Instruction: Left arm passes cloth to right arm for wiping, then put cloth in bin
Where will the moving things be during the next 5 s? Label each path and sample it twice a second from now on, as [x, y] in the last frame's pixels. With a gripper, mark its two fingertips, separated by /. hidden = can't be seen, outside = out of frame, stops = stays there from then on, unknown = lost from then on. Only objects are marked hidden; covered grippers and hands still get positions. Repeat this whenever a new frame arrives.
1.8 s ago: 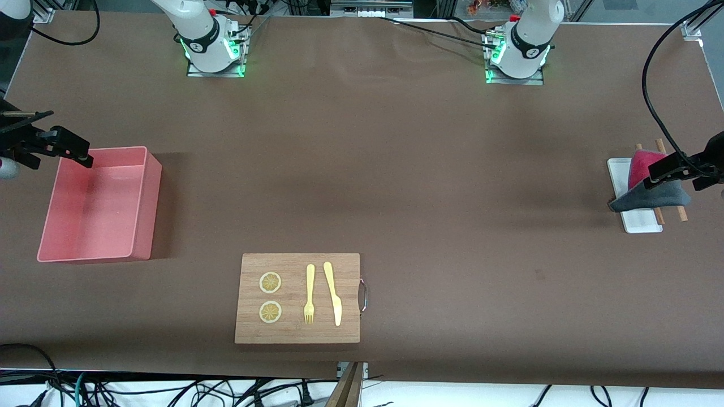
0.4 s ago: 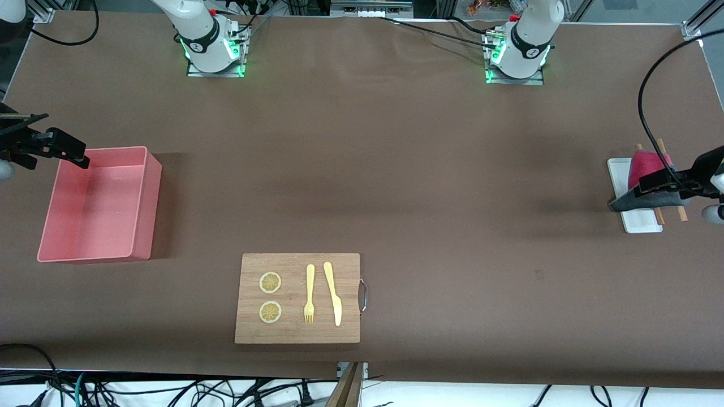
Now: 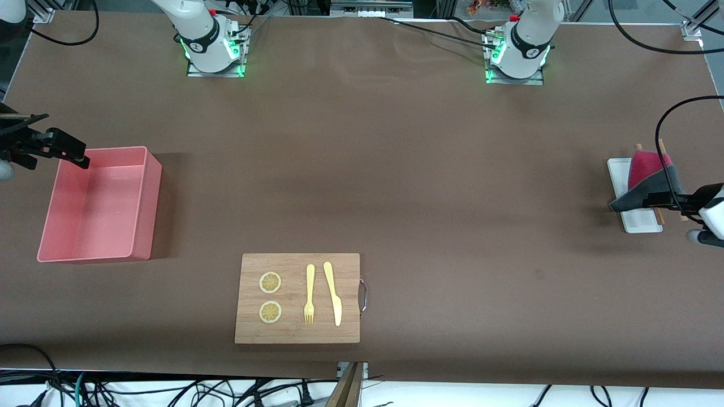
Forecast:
grey and pink cloth: [648, 183] [648, 183] [648, 183] [648, 183] [648, 182] [648, 181] [648, 180] [650, 184] [648, 206] [619, 234] [536, 224]
robot's left gripper: [646, 204]/[682, 210] [656, 195]/[686, 217] [651, 192]/[669, 220] [656, 189]/[669, 219] [662, 187]/[674, 216] [666, 193]/[672, 206] [666, 194]/[669, 203] [667, 199]/[667, 199] [680, 203]/[680, 203] [641, 218]/[641, 219] [544, 208]/[545, 209]
robot's right gripper: [37, 165]/[85, 165] [37, 165]/[86, 165] [40, 167]/[88, 167] [53, 173]/[99, 172] [63, 176]/[107, 175] [67, 178]/[111, 177] [71, 170]/[114, 170] [102, 165]/[140, 174] [149, 157]/[183, 174] [197, 162]/[224, 187] [235, 170]/[254, 200]

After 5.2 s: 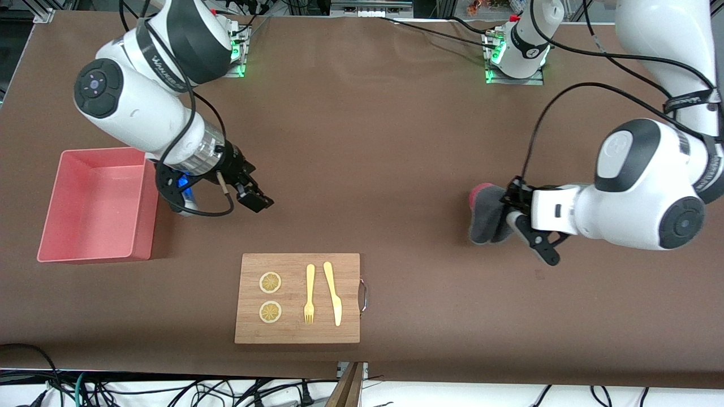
grey and pink cloth: [490, 214] [420, 187] [393, 188] [368, 189] [351, 190] [351, 191] [353, 192] [356, 189] [343, 184] stops
robot's left gripper: [502, 198]/[502, 198] [422, 172]/[423, 172] [388, 165]/[389, 165] [365, 174]/[366, 174] [352, 179]/[352, 179] [353, 180]/[353, 180] [355, 184]/[358, 182] [376, 193]/[388, 183] [452, 201]/[464, 196] [485, 196]/[502, 199] [536, 166]/[564, 178]
robot's right gripper: [253, 173]/[270, 204] [292, 177]/[306, 209] [314, 170]/[324, 204] [329, 165]/[337, 200] [343, 163]/[351, 193] [349, 179]/[349, 182] [348, 181]/[348, 181] [348, 180]/[348, 180] [330, 168]/[331, 169] [320, 178]/[321, 178] [327, 175]/[328, 175]

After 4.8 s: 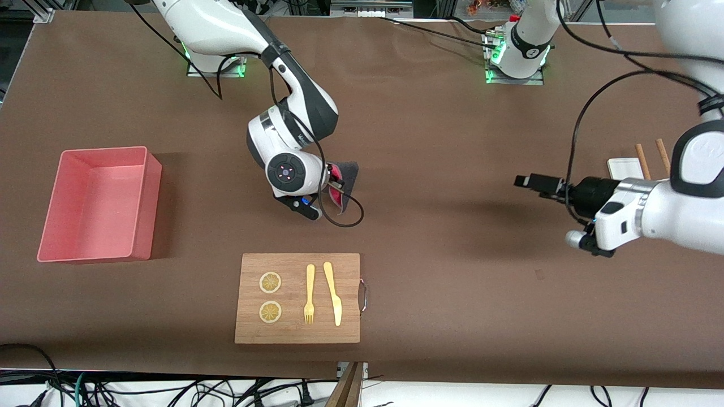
grey and pink cloth: [343, 184] [338, 184] [324, 187] [280, 201] [273, 206] [290, 206] [320, 202] [338, 198] [318, 199] [278, 205] [241, 209]
robot's left gripper: [515, 181]/[538, 191] [555, 152]/[591, 167] [573, 148]/[612, 165] [590, 147]/[628, 164] [645, 156]/[690, 156] [634, 162]/[678, 158] [630, 162]/[674, 159] [645, 158]/[691, 154] [645, 160]/[692, 156] [640, 167]/[686, 164] [640, 168]/[687, 165]
robot's right gripper: [326, 176]/[327, 176] [327, 175]/[327, 175] [308, 181]/[308, 181] [262, 189]/[263, 190] [226, 196]/[226, 196] [275, 197]/[276, 197] [322, 193]/[323, 194] [341, 187]/[341, 188] [299, 198]/[300, 198] [258, 202]/[259, 202] [233, 201]/[234, 201]

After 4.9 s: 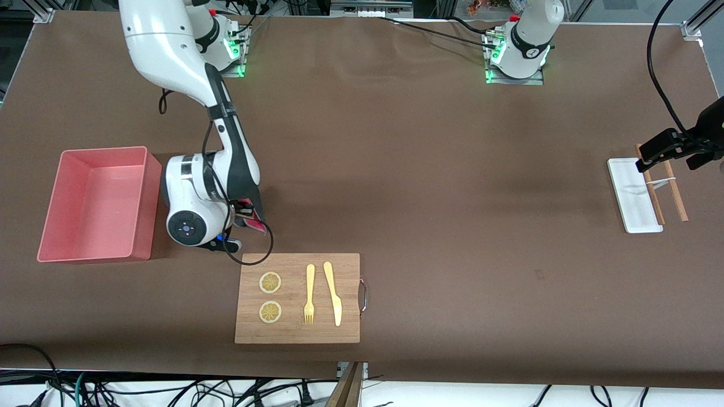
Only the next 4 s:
grey and pink cloth: [250, 211] [189, 193] [129, 174] [103, 175] [106, 184] [114, 192] stops
robot's right gripper: [235, 202]/[236, 202] [198, 190]/[198, 190] [115, 175]/[116, 175] [75, 171]/[75, 171] [86, 185]/[87, 185] [84, 191]/[99, 191] [63, 190]/[100, 187] [71, 162]/[112, 155] [32, 146]/[82, 140]

